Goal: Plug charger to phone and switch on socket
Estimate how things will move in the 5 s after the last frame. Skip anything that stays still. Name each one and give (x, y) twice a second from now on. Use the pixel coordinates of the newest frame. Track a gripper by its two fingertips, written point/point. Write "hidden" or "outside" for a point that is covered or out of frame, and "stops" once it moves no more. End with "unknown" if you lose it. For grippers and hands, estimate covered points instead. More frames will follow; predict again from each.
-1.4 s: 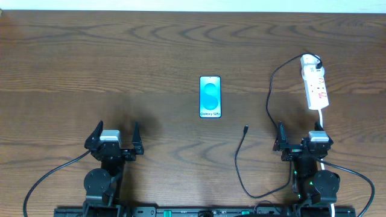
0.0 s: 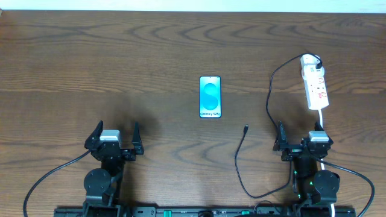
robot's left gripper: (103, 123)/(136, 124) (103, 123)/(136, 124) (103, 123)/(136, 124) (103, 123)/(136, 124) (112, 121)/(143, 125) (117, 108)/(152, 122) (124, 90)/(156, 103) (127, 90)/(159, 104) (131, 83)/(161, 91) (158, 72)/(180, 75) (160, 76)/(191, 82)

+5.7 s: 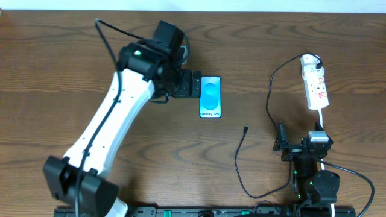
robot's left gripper: (169, 92)/(200, 92) (175, 108)/(204, 107) (178, 99)/(208, 95) (191, 82)/(219, 77) (196, 94)/(222, 93) (199, 91)/(225, 90) (201, 91)/(227, 92) (199, 89)/(225, 89) (199, 90)/(225, 90) (197, 94)/(223, 95) (197, 94)/(222, 95)

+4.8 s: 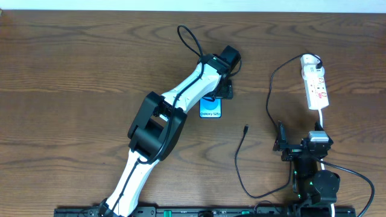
blue Galaxy smartphone: (210, 97) (210, 97) (210, 97) (210, 97) (210, 97) (210, 97) (210, 98) (210, 101) (211, 102) (217, 96) (223, 88)
robot's left gripper: (197, 94)/(223, 94) (199, 96)/(224, 96) (199, 96)/(224, 96) (198, 96)/(224, 96) (200, 96)/(222, 97) (201, 96)/(221, 97) (200, 96)/(221, 97) (200, 99)/(221, 100) (202, 104)/(221, 99) (218, 102)/(232, 90) (228, 95)/(237, 78)

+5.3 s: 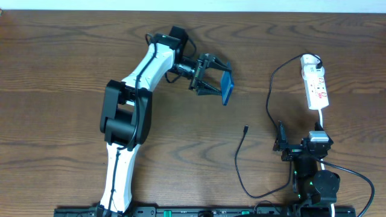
blue Galaxy smartphone: (227, 84) (216, 76) (211, 71) (207, 67) (204, 66) (204, 66) (204, 66) (204, 66) (204, 66) (204, 66) hidden
robot's left gripper: (223, 90)/(231, 72) (212, 85)/(218, 64) (206, 75)/(211, 53) (204, 76)/(210, 53) (201, 74)/(206, 51) stops
robot's right gripper: (280, 123)/(314, 123) (280, 123)/(314, 123) (280, 123)/(314, 123) (280, 123)/(314, 123) (280, 123)/(314, 122) (263, 132)/(285, 117) (260, 117)/(285, 109) (243, 111)/(256, 103) (218, 95)/(246, 89) (198, 78)/(226, 74) (200, 70)/(217, 69)

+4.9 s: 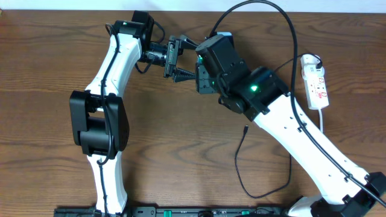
robot's left gripper: (201, 74)/(206, 51) (201, 74)/(206, 51) (201, 74)/(206, 51) (201, 74)/(206, 51) (201, 74)/(206, 51) (200, 73)/(205, 50) (200, 75)/(206, 44) (201, 75)/(206, 43) (201, 72)/(205, 46) (202, 66)/(204, 52) (202, 65)/(204, 54)
robot's right gripper: (199, 72)/(219, 71) (202, 68)/(215, 67) (202, 67)/(215, 67) (200, 68)/(212, 68) (201, 67)/(209, 67) (205, 66)/(205, 66) (206, 62)/(206, 62) (214, 55)/(214, 55) (212, 57)/(212, 57) (208, 59)/(208, 59) (207, 60)/(207, 60)

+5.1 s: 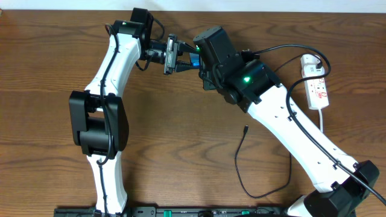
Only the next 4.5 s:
blue Galaxy smartphone: (203, 61) (203, 61) (202, 62) (201, 63) (198, 64) (196, 65) stops
robot's left gripper: (202, 65)/(204, 54) (203, 60)/(203, 58) (203, 60)/(203, 59) (201, 63)/(202, 62) (199, 64)/(199, 64) (196, 66)/(197, 66) stops
robot's right gripper: (206, 60)/(206, 60) (204, 60)/(204, 61) (206, 41)/(209, 75) (242, 31)/(262, 59) (291, 68)/(319, 90) (258, 103)/(277, 112) (247, 120)/(257, 124) (243, 129)/(251, 133) (241, 133)/(246, 135) (243, 133)/(246, 134)

